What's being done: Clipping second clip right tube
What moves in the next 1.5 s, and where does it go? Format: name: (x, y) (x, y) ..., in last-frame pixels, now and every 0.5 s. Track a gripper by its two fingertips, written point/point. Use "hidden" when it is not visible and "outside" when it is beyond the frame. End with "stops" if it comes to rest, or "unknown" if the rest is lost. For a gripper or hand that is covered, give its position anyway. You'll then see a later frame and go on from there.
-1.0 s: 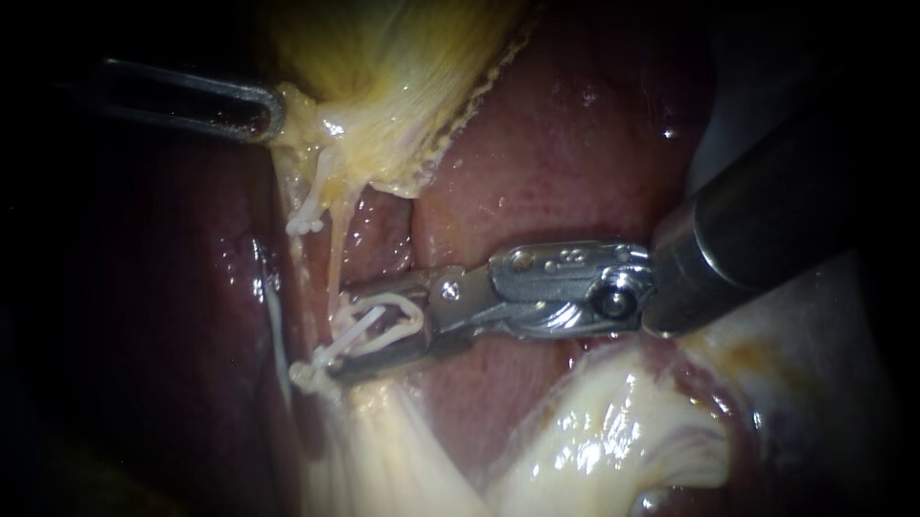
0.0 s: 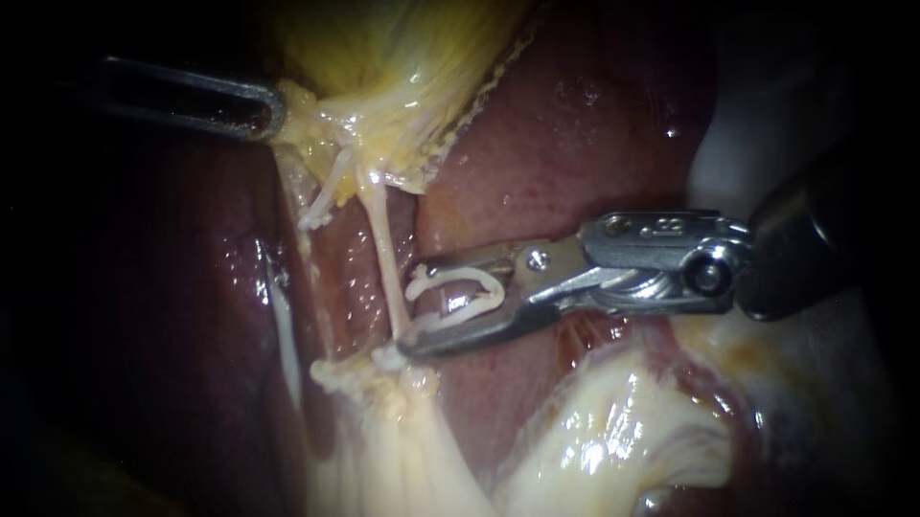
white surgical clip: (456, 297) (407, 290) (398, 336) (398, 331)
right gripper: (401, 349)/(413, 270) (354, 342)/(361, 276) (341, 383)/(346, 322) (338, 377)/(343, 335)

